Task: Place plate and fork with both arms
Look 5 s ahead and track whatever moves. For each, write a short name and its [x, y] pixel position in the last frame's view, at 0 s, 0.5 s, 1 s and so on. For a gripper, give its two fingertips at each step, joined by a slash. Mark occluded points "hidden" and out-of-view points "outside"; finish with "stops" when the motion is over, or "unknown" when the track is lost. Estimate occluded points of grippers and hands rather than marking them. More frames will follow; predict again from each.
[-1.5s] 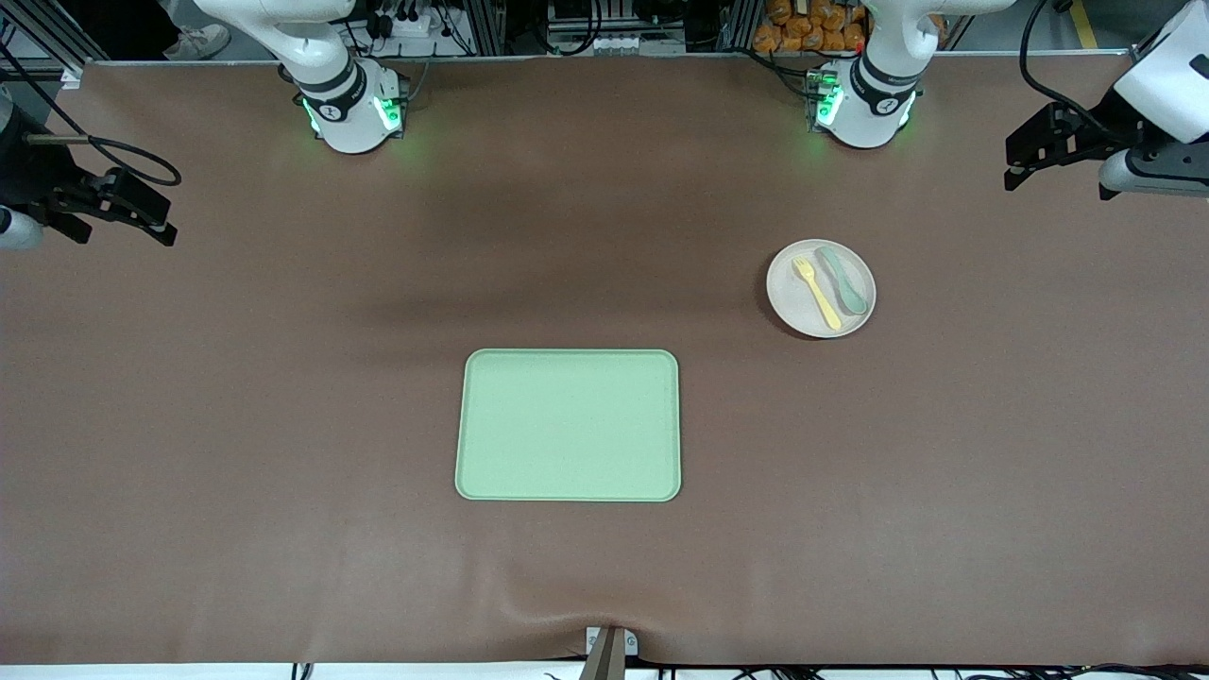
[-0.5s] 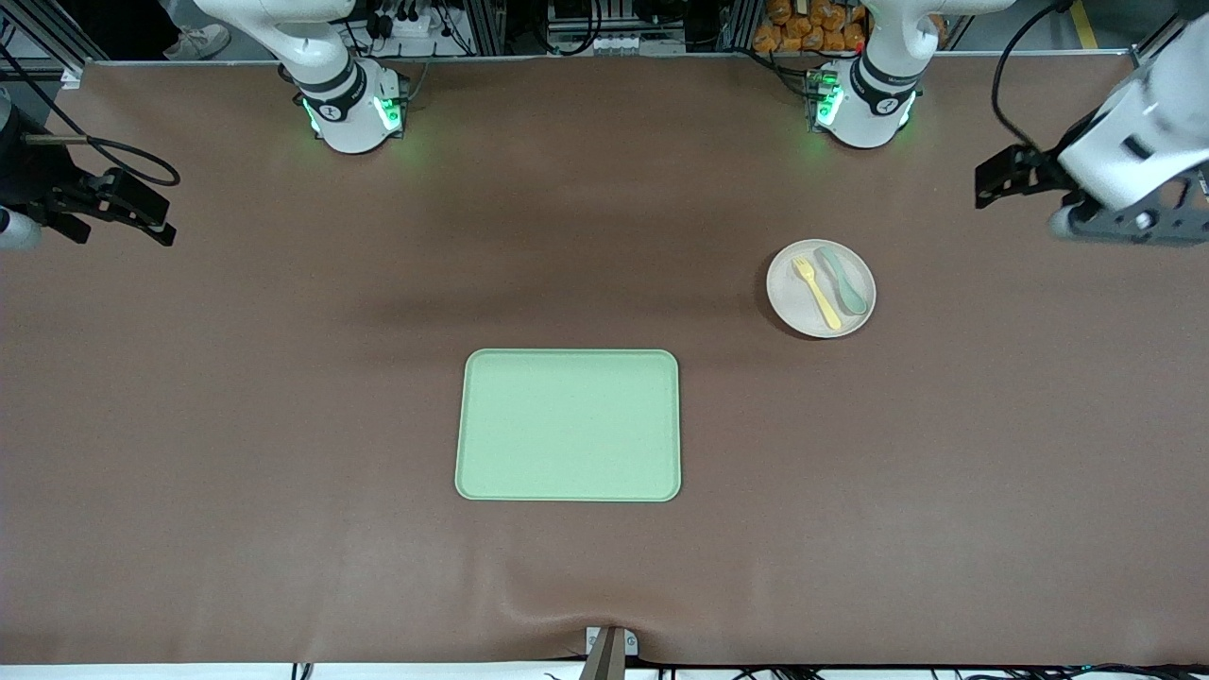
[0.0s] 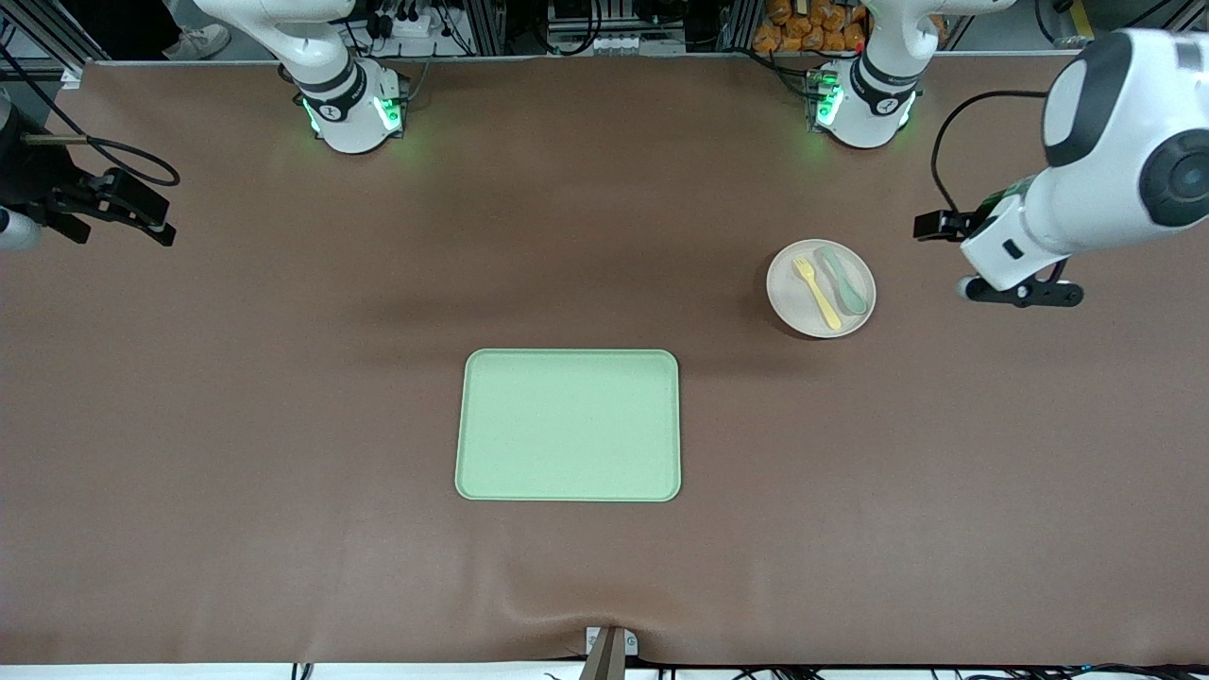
round beige plate: [820, 289] [820, 289] [820, 289] [821, 289] [825, 290] [826, 302] [819, 326] [798, 344] [749, 365] [662, 394] [613, 410]
yellow fork: [816, 293] [816, 293] [816, 293] [817, 293] [820, 294] [821, 306] [813, 332] [790, 352] [740, 373] [656, 399] [608, 417]
pale green spoon: [843, 283] [843, 283] [843, 283] [843, 283] [847, 283] [849, 292] [843, 313] [823, 331] [775, 351] [688, 377] [637, 393]
robot's left gripper: [923, 234]/[988, 238] [877, 268]/[931, 270] [862, 286]/[910, 286] [853, 290]/[899, 289] [860, 294]/[884, 293] [869, 304]/[877, 304] [876, 321]/[878, 321] [864, 331]/[867, 331] [832, 351]/[835, 351] [716, 384]/[719, 384] [653, 400]/[656, 399]

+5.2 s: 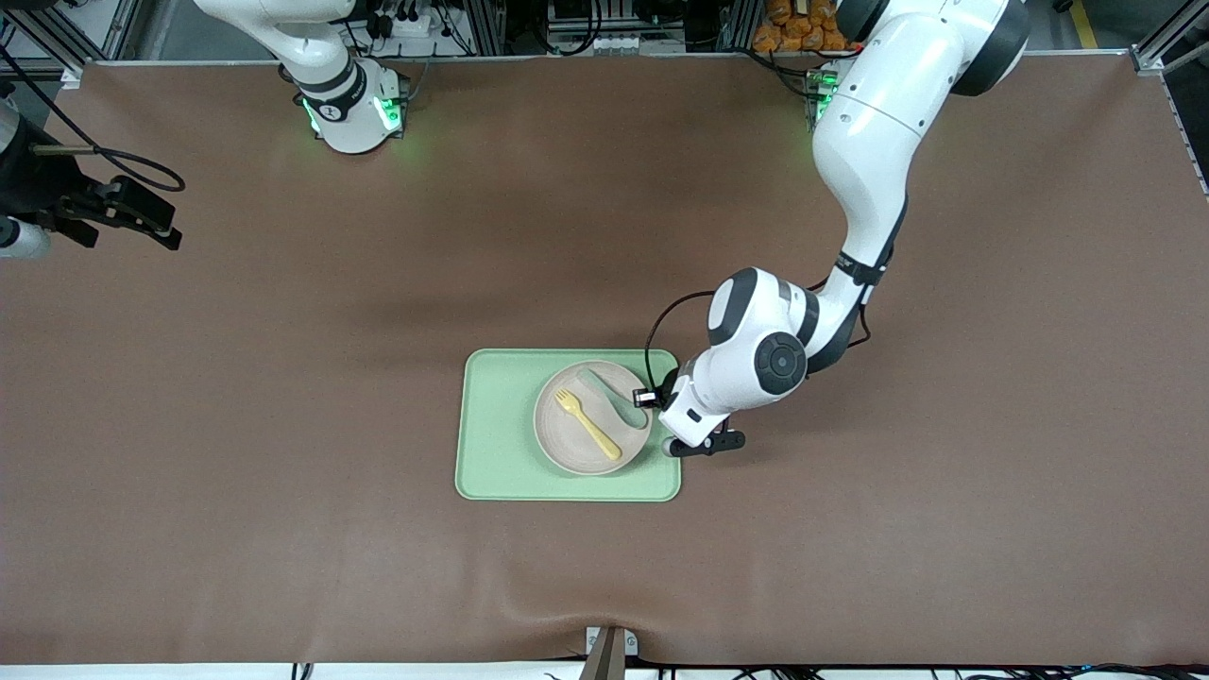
robot's left gripper: [645, 402]/[647, 401] [631, 401]/[634, 401] [620, 417]/[656, 409] [674, 421]/[726, 410] [795, 411]/[852, 397] [906, 355]/[970, 347] [949, 295]/[1020, 297] [998, 243]/[1076, 246] [1016, 225]/[1097, 228] [1019, 204]/[1101, 210] [1030, 201]/[1113, 209]
robot's right gripper: [98, 240]/[175, 242] [112, 244]/[186, 245] [145, 250]/[217, 247] [266, 314]/[332, 302] [392, 387]/[453, 361] [487, 437]/[539, 406] [511, 446]/[552, 419] [537, 431]/[568, 410] [542, 432]/[570, 412] stops

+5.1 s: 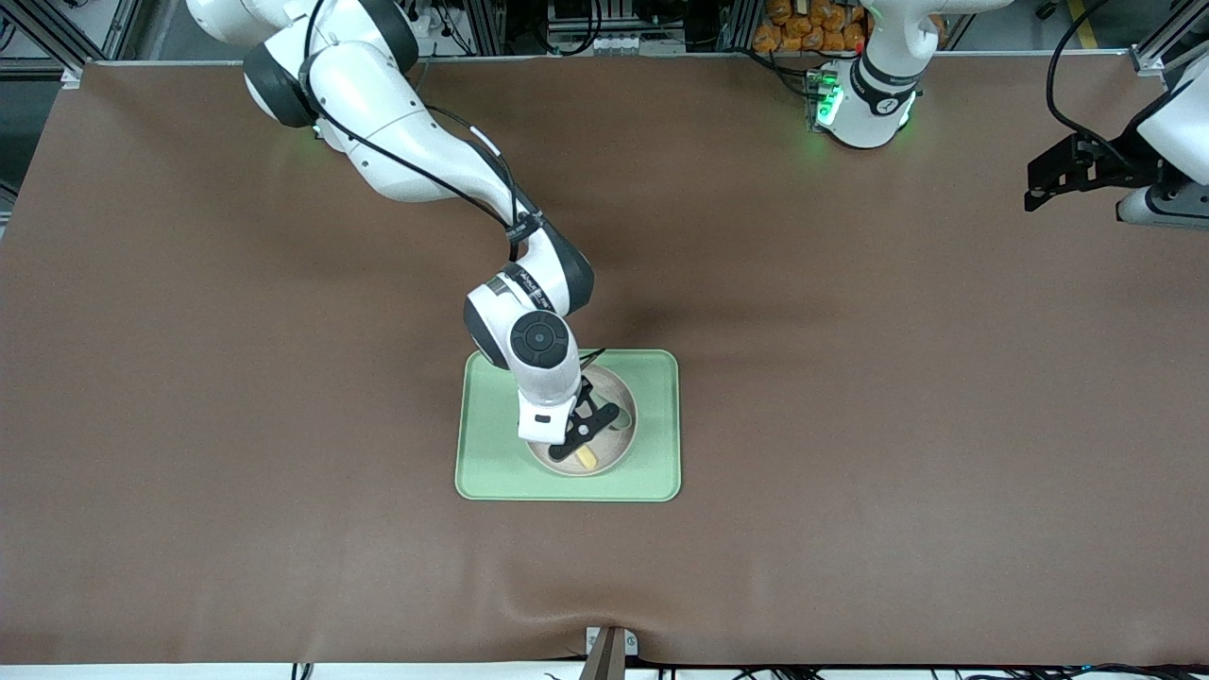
yellow fork: [571, 431] [570, 431] [558, 429] [535, 430] [513, 430] [501, 431] stops
robot's left gripper: [1030, 204]/[1115, 212] [1040, 214]/[1125, 221] [1050, 220]/[1136, 227] [1048, 226]/[1136, 236] stops
robot's right gripper: [554, 424]/[564, 417] [556, 425]/[563, 421] [539, 426]/[547, 421] [478, 443]/[486, 441] [472, 433]/[480, 432] [490, 424]/[498, 424] [481, 421]/[512, 420] [424, 433]/[478, 435] [341, 419]/[399, 428] [260, 358]/[325, 368] [159, 271]/[229, 280]

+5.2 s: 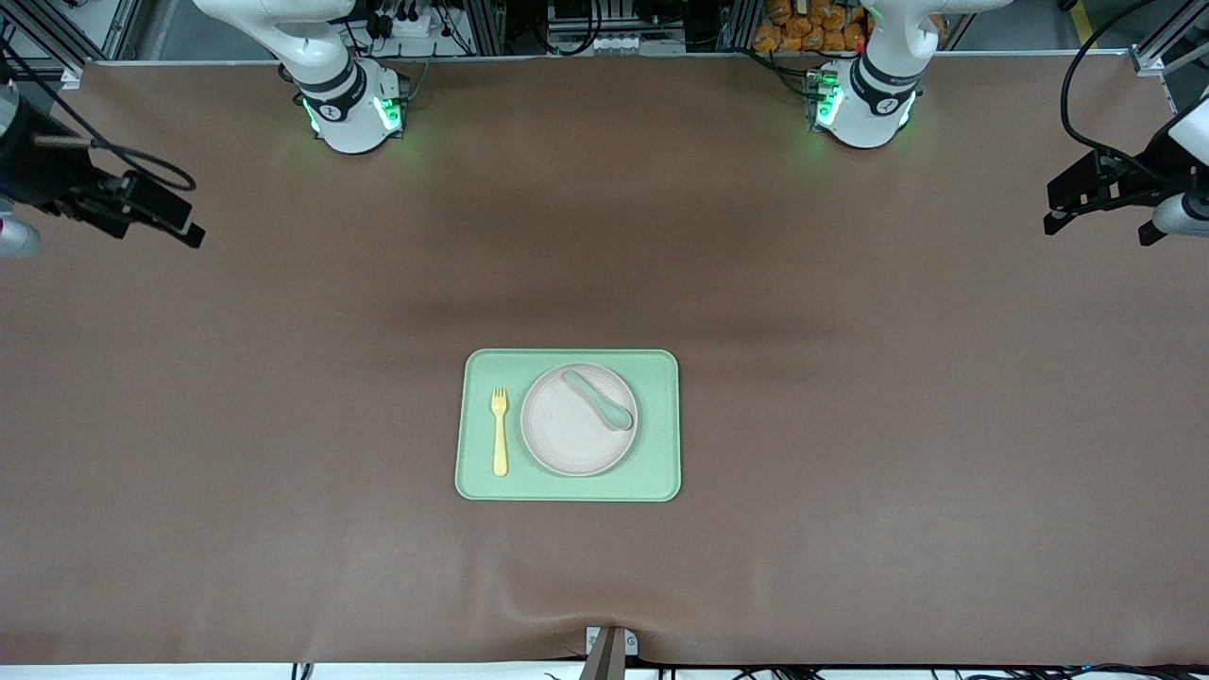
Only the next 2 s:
robot's right gripper: [130, 232]/[200, 241] [153, 225]/[227, 232] [140, 226]/[214, 232] [122, 233]/[197, 237] [116, 234]/[192, 237]

